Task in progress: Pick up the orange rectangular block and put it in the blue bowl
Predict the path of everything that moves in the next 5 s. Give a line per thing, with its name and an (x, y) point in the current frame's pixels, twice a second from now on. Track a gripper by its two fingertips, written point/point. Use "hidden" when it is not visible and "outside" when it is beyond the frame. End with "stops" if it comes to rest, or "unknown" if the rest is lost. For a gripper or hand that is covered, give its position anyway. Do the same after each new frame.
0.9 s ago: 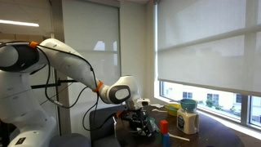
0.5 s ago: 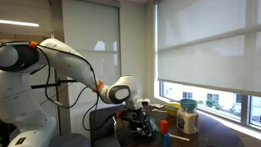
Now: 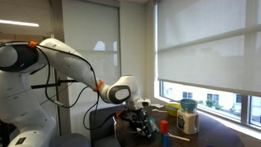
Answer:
orange rectangular block: (164, 127) (164, 127) (164, 127) (164, 127) (164, 127) (164, 127) (163, 119) (161, 107) (157, 102) (142, 96) (142, 103)
gripper: (150, 140)/(138, 136) (150, 138)/(139, 130) (166, 124)/(155, 116) (169, 120)/(158, 113) (169, 126)/(159, 118) (170, 127)/(161, 121) (167, 126)/(164, 123) (165, 106)/(161, 105) (161, 101)/(157, 100) (144, 95)/(141, 94) (145, 102)/(141, 101)

